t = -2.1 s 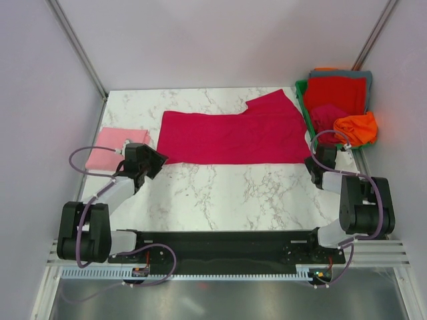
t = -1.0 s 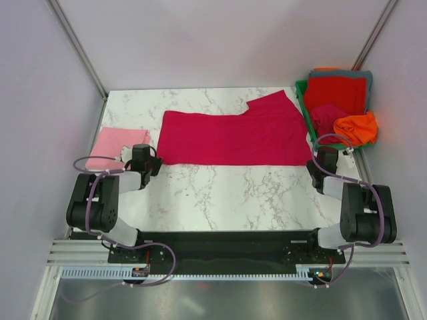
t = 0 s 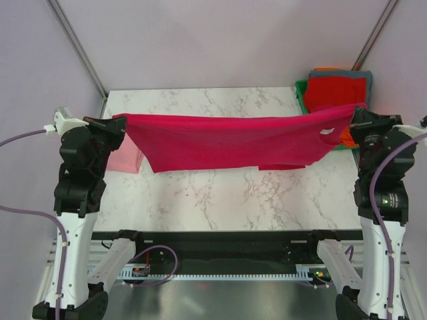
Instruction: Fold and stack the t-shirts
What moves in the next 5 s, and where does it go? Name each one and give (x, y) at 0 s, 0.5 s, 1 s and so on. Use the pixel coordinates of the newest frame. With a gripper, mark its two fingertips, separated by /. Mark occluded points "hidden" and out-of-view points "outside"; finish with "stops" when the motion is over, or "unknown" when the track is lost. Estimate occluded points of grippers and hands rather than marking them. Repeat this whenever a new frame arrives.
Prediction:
crimson t-shirt: (235, 141) (233, 143) (230, 101) (229, 103) (232, 147) (233, 154) stops
robot's left gripper: (124, 117)/(124, 117) (130, 106)/(130, 106) (117, 47)/(117, 47) (147, 128)/(147, 128) (153, 169)/(153, 169) (144, 194)/(152, 179) (134, 173)/(146, 157) (147, 139)/(158, 125) (153, 126)/(164, 114) stops
robot's right gripper: (358, 107)/(358, 107) (340, 92)/(340, 92) (331, 36)/(331, 36) (304, 121)/(304, 121) (305, 168)/(305, 168) (311, 179)/(318, 191) (309, 151)/(318, 159) (288, 108)/(296, 113) (282, 101)/(290, 104) (281, 104)/(287, 106) (286, 105)/(286, 105)

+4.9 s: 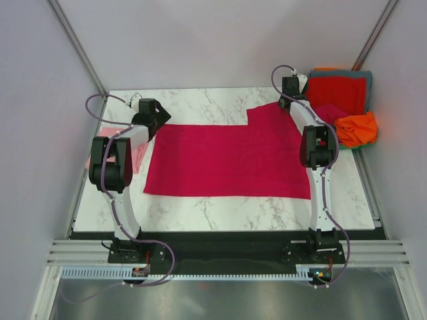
robot's left gripper: (155, 126)/(166, 115) (156, 124)/(165, 117) (159, 123)/(165, 118) (160, 124)/(165, 119) (160, 123)/(166, 120) (159, 125)/(166, 121) (161, 125)/(161, 125) (161, 122)/(161, 122) (158, 122)/(158, 122) (154, 126)/(154, 126) (151, 131)/(151, 131)
robot's right gripper: (285, 105)/(287, 105) (286, 105)/(286, 105) (286, 106)/(286, 106) (286, 108)/(286, 108) (286, 108)/(286, 108) (285, 109)/(285, 109) (285, 109)/(285, 109) (288, 101)/(288, 101) (291, 107)/(291, 107) (300, 106)/(300, 106) (305, 120)/(305, 120)

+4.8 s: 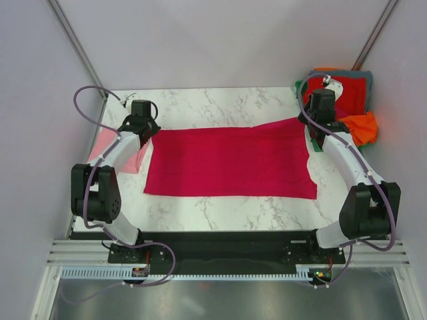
crimson t-shirt: (232, 161) (231, 168) (230, 171) stops
robot's left gripper: (152, 129)/(152, 129) (151, 140)/(151, 140) (150, 153)/(150, 153) (144, 163)/(157, 155) (202, 150)/(215, 145) (242, 148)/(253, 143) (246, 148)/(256, 143) (246, 149)/(256, 144) (246, 148)/(257, 144) (247, 148)/(257, 144) (261, 152)/(272, 151)
robot's right gripper: (305, 113)/(305, 113) (306, 131)/(306, 131) (308, 157)/(308, 157) (300, 157)/(310, 163) (272, 153)/(278, 156) (264, 155)/(270, 158) (264, 158)/(271, 162) (261, 150)/(269, 154) (259, 168)/(266, 172) (267, 164)/(275, 167) (270, 162)/(278, 165)

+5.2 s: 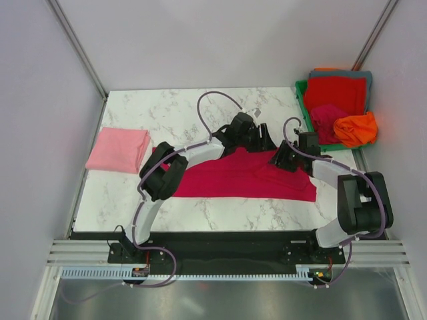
crimson t-shirt: (230, 173) (229, 175) (229, 175) (228, 176) (228, 176) (228, 175) (228, 171) (224, 161) (232, 166) (237, 173) (237, 173)
robot's left gripper: (266, 150)/(276, 149) (271, 155)/(281, 152) (270, 156)/(280, 153) (256, 146)/(269, 146) (191, 135)/(191, 135) (172, 157)/(172, 157) (173, 160)/(173, 160) (187, 180)/(187, 180) (221, 203)/(221, 203) (224, 217)/(224, 217) (206, 212)/(212, 209)
robot's right gripper: (269, 162)/(276, 165) (264, 180)/(270, 183) (269, 177)/(276, 180) (285, 182)/(289, 184) (290, 186)/(290, 186) (283, 185)/(283, 185) (281, 174)/(281, 174) (269, 134)/(269, 134) (246, 116)/(246, 116) (233, 115)/(237, 116) (242, 124)/(248, 125)

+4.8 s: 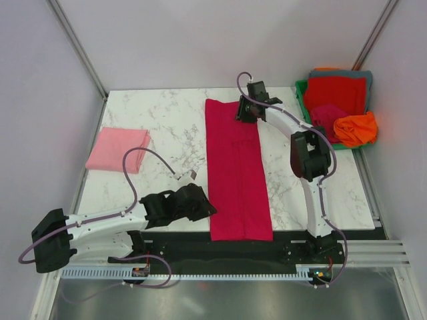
crimson t-shirt: (237, 173) (237, 173) (237, 173) (237, 173) (236, 169) (235, 157) (233, 158) (232, 158) (232, 158) (231, 147) (231, 137)
robot's left gripper: (212, 212)/(216, 210) (202, 216)/(213, 212) (208, 201)/(208, 201) (221, 177)/(221, 177) (223, 168)/(223, 168) (219, 157)/(219, 157) (210, 189)/(216, 188) (196, 217)/(206, 215) (207, 219)/(210, 218) (208, 201)/(208, 201) (206, 160)/(206, 160)
robot's right gripper: (236, 119)/(242, 121) (257, 163)/(265, 164) (263, 179)/(263, 179) (255, 171)/(255, 171) (251, 167)/(251, 167) (248, 155)/(248, 155) (258, 179)/(266, 180) (258, 214)/(265, 214) (260, 217)/(260, 217) (255, 188)/(255, 188) (258, 155)/(258, 155)

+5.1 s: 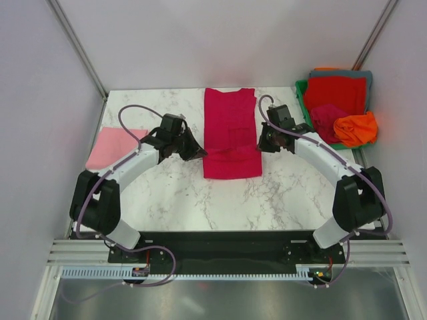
crimson t-shirt: (231, 135) (231, 132) (231, 132) (231, 132) (231, 132) (230, 135) (233, 146) (233, 140) (232, 136) stops
robot's left gripper: (206, 154)/(206, 154) (208, 138)/(208, 138) (199, 140)/(213, 130) (197, 173)/(207, 167) (203, 173)/(209, 170) (205, 173)/(205, 173) (203, 179)/(203, 179) (203, 146)/(203, 146) (205, 115)/(208, 112) (192, 127)/(206, 118) (154, 139)/(168, 135)
robot's right gripper: (258, 149)/(258, 149) (258, 137)/(258, 137) (251, 131)/(267, 137) (255, 164)/(263, 166) (257, 168)/(259, 168) (258, 170)/(258, 170) (265, 174)/(265, 174) (263, 140)/(263, 140) (257, 111)/(262, 113) (255, 119)/(268, 126) (255, 122)/(265, 128)

